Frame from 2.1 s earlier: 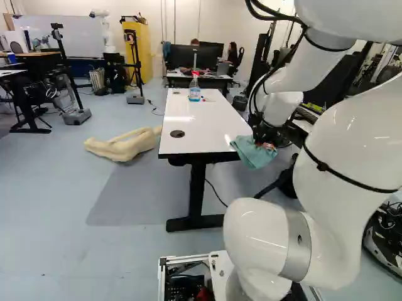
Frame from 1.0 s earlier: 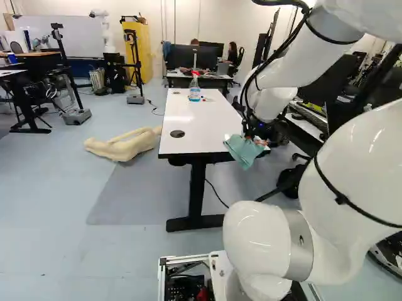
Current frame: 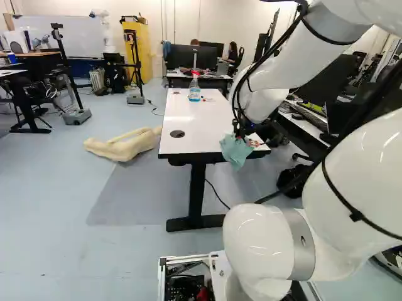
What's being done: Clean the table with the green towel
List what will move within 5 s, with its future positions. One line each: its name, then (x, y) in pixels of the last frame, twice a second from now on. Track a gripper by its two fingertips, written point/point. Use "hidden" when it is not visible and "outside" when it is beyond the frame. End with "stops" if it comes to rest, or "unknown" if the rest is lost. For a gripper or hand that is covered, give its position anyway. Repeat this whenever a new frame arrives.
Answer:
green towel: (236, 150) (239, 148) (242, 145) (247, 143) (248, 144) (249, 145) (248, 145) (247, 146) (244, 149) (248, 149) (250, 147)
robot's right gripper: (237, 138)/(237, 138) (238, 136)/(239, 137) (244, 133)/(245, 133) (252, 132)/(252, 132) (251, 134)/(252, 135) (250, 139)/(251, 139) (250, 140)/(250, 140) (247, 140)/(248, 140) (244, 143)/(244, 143) (251, 144)/(252, 144) (250, 140)/(251, 140)

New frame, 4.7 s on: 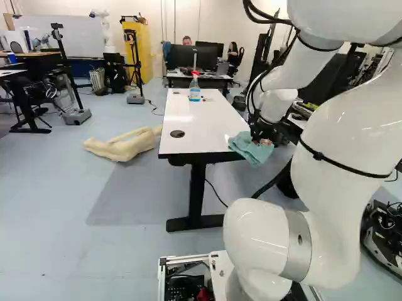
green towel: (251, 149) (249, 145) (247, 142) (241, 141) (234, 141) (227, 142) (224, 142) (215, 138) (205, 135) (197, 135) (189, 136)
robot's right gripper: (254, 143)/(254, 143) (247, 139)/(248, 139) (246, 134)/(246, 134) (238, 130)/(239, 130) (229, 130)/(230, 130) (220, 131)/(221, 131) (217, 131)/(218, 132) (212, 126)/(213, 126) (202, 124)/(202, 124) (191, 123)/(192, 123) (184, 122)/(186, 122)

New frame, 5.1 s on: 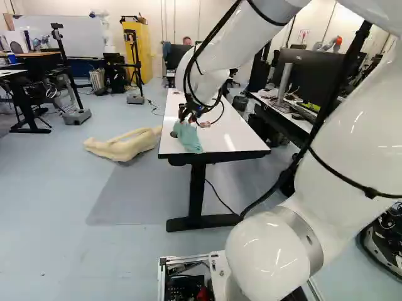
robot's right gripper: (182, 122)/(188, 122) (175, 121)/(197, 121) (179, 120)/(205, 121) (190, 120)/(215, 122) (200, 120)/(225, 122) (201, 120)/(226, 123) (201, 122)/(227, 124) (203, 125)/(228, 126) (204, 128)/(230, 130) (205, 133)/(231, 133) (206, 135)/(232, 135)

